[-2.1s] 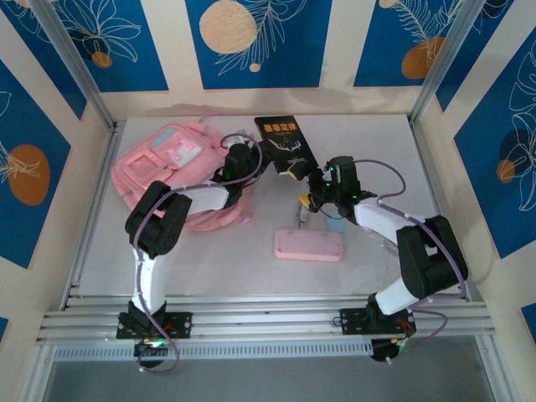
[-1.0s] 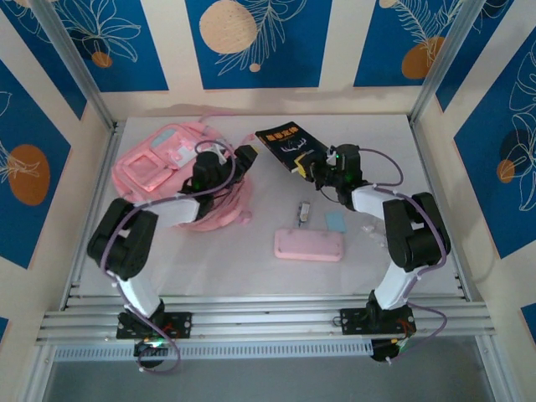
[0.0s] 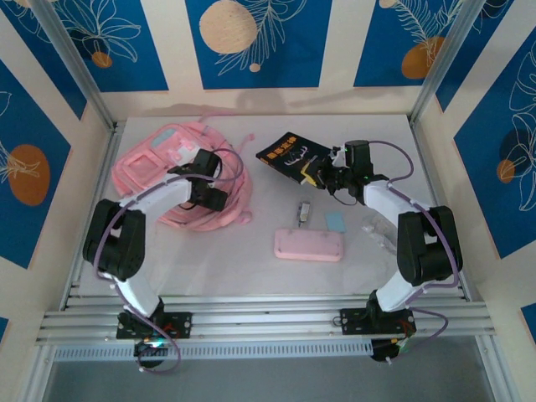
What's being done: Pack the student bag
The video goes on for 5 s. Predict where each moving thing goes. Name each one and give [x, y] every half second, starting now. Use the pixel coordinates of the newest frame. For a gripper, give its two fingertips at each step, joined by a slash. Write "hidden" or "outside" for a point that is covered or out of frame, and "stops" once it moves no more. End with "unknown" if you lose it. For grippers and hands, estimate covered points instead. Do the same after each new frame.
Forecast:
pink backpack: [183, 175] [180, 173] [200, 175] [212, 175] [215, 175] [218, 174] [216, 174] [216, 172] [217, 167] [219, 163] [222, 165]
robot's left gripper: [195, 195]/[217, 202] [206, 195]/[206, 195] [219, 162]/[219, 162] [230, 152]/[230, 152] [233, 152]/[233, 152] [235, 152]/[235, 152] [218, 173]/[234, 166] [186, 230]/[201, 216] [191, 221]/[200, 210] [207, 199]/[207, 199] [211, 201]/[211, 200]
robot's right gripper: [304, 172]/[305, 173] [314, 168]/[315, 170] [311, 176]/[312, 177] [259, 185]/[260, 187] [228, 180]/[229, 182] [250, 172]/[258, 180] [279, 182]/[293, 188] [257, 201]/[273, 202] [249, 208]/[264, 209] [235, 226]/[245, 222] [219, 215]/[229, 209]

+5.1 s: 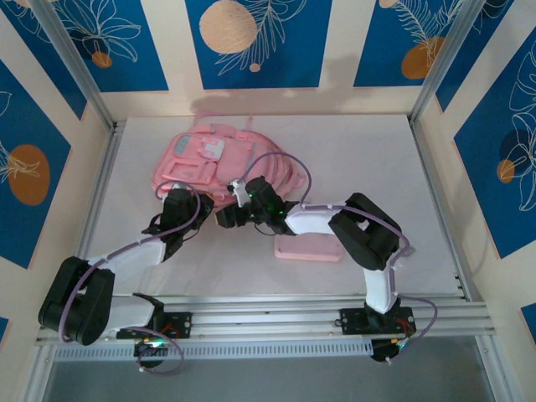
robot's left gripper: [212, 200]/[212, 199] [215, 198]/[215, 197] [217, 197]/[217, 196] [210, 200]/[211, 200] [193, 189]/[196, 186] [190, 190]/[200, 175] [209, 195]/[209, 194] [209, 198]/[209, 197] [203, 190]/[204, 190] [179, 186]/[195, 167] [189, 210]/[197, 185]
robot's right gripper: [216, 215]/[227, 209] [215, 210]/[224, 204] [225, 207]/[226, 207] [276, 209]/[276, 209] [266, 204]/[266, 204] [223, 204]/[223, 204] [220, 216]/[221, 216] [271, 211]/[271, 210] [277, 190]/[277, 190] [239, 187]/[239, 187] [213, 201]/[214, 201]

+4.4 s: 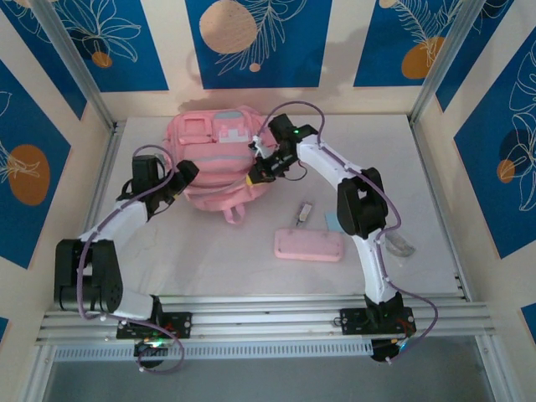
robot's left gripper: [182, 187]/[197, 170] [187, 209]/[197, 185] [196, 203]/[199, 189] [203, 197]/[203, 197] [201, 197]/[201, 197] [199, 199]/[199, 199] [200, 197]/[200, 197] [202, 202]/[202, 202] [193, 191]/[193, 190] [179, 186]/[193, 177] [199, 190]/[214, 182]
robot's right gripper: [248, 184]/[249, 184] [215, 199]/[215, 199] [220, 215]/[220, 215] [258, 203]/[258, 203] [277, 168]/[277, 168] [276, 173]/[282, 170] [254, 160]/[264, 157] [245, 162]/[257, 159] [238, 180]/[248, 178] [253, 163]/[265, 163] [260, 149]/[271, 153]

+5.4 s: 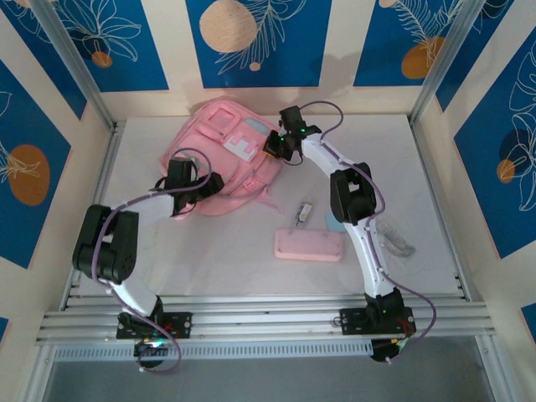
robot's left gripper: [205, 189]/[220, 182] [199, 181]/[216, 177] [212, 187]/[226, 187] [208, 185]/[228, 185] [247, 190]/[261, 190] [247, 187]/[258, 188] [246, 190]/[256, 191] [243, 195]/[251, 197] [245, 198]/[246, 198] [219, 210]/[220, 211] [214, 205]/[227, 207]
robot's right gripper: [264, 152]/[265, 152] [266, 162]/[266, 162] [265, 161]/[265, 161] [275, 165]/[276, 165] [271, 166]/[272, 166] [269, 168]/[270, 168] [269, 168]/[269, 168] [271, 168]/[271, 168] [272, 167]/[272, 168] [275, 167]/[275, 167] [278, 163]/[278, 163]

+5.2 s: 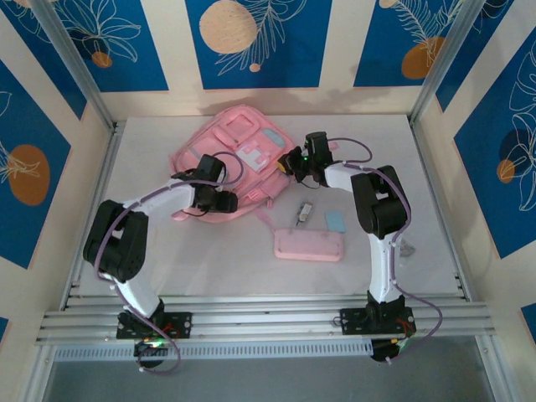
pink backpack: [232, 163] [238, 163] [243, 159] stops
robot's left gripper: [218, 206]/[234, 207] [228, 207]/[240, 207] [234, 202]/[234, 202] [228, 198]/[228, 198] [216, 196]/[220, 196] [231, 198]/[244, 200] [232, 199]/[244, 201] [236, 202]/[238, 203] [232, 199]/[232, 199] [221, 204]/[222, 204] [217, 198]/[217, 198]
robot's right gripper: [278, 162]/[278, 163] [282, 164]/[282, 164] [285, 165]/[285, 166] [289, 164]/[289, 164] [289, 163]/[289, 163] [287, 163]/[287, 163] [287, 162]/[287, 162] [287, 161]/[287, 162] [287, 162]/[287, 162] [287, 162]/[287, 163] [286, 152]/[286, 152]

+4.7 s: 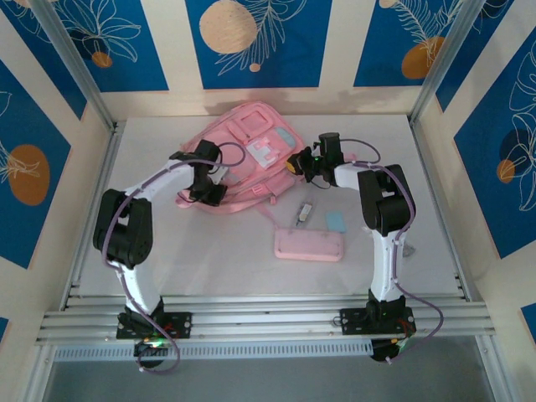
pink backpack: [241, 158] [247, 160] [252, 161] [253, 161] [253, 161] [253, 161] [251, 162] [248, 161] [244, 161] [240, 162] [233, 162]
robot's left gripper: [215, 203]/[216, 203] [235, 198]/[235, 198] [258, 192]/[258, 192] [255, 194]/[255, 194] [211, 189]/[212, 189] [240, 196]/[240, 196] [265, 188]/[265, 188] [264, 192]/[265, 192] [237, 197]/[237, 197] [188, 172]/[188, 172] [182, 176]/[210, 172]
robot's right gripper: [287, 162]/[287, 162] [288, 139]/[290, 145] [290, 146]/[296, 158] [261, 180]/[263, 181] [270, 178]/[271, 179] [288, 155]/[291, 159] [302, 163]/[314, 176] [279, 173]/[288, 187] [280, 180]/[280, 181] [271, 182]/[271, 182] [257, 172]/[276, 184]

